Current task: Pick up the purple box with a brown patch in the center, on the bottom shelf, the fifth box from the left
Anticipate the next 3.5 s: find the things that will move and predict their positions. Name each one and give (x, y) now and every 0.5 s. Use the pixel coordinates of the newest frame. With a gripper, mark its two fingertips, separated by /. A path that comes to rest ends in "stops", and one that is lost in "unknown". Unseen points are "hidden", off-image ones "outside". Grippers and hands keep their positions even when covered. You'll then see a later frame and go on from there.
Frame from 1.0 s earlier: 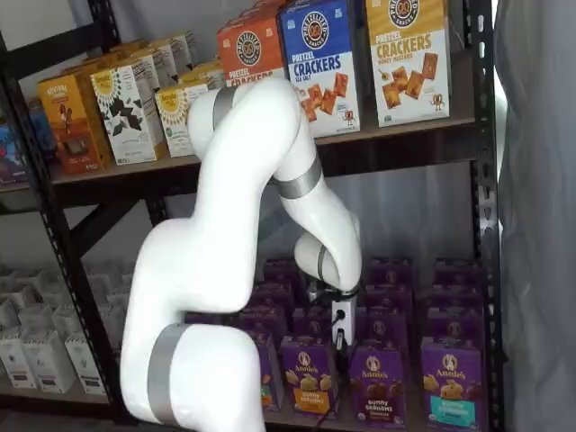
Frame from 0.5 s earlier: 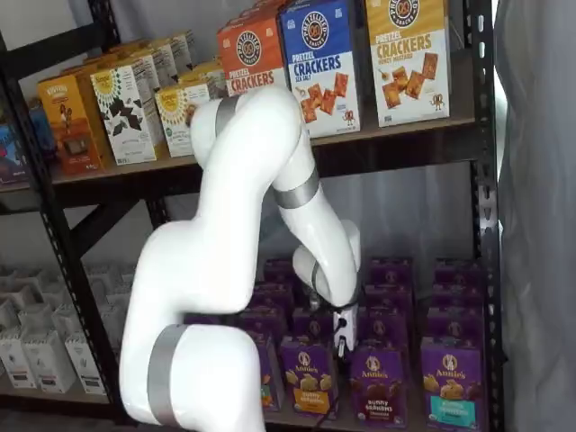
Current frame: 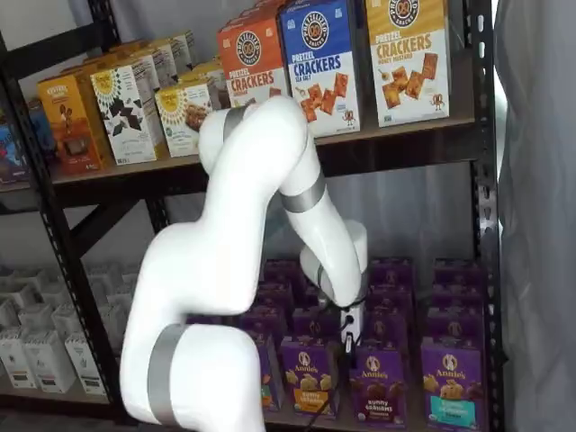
gripper: (351, 364)/(356, 331) (362, 370)/(365, 340) (364, 375)/(367, 346) (365, 373)/(367, 350) (364, 372)/(366, 352) (364, 369)/(366, 353) (363, 368)/(365, 355) (358, 369)/(360, 356)

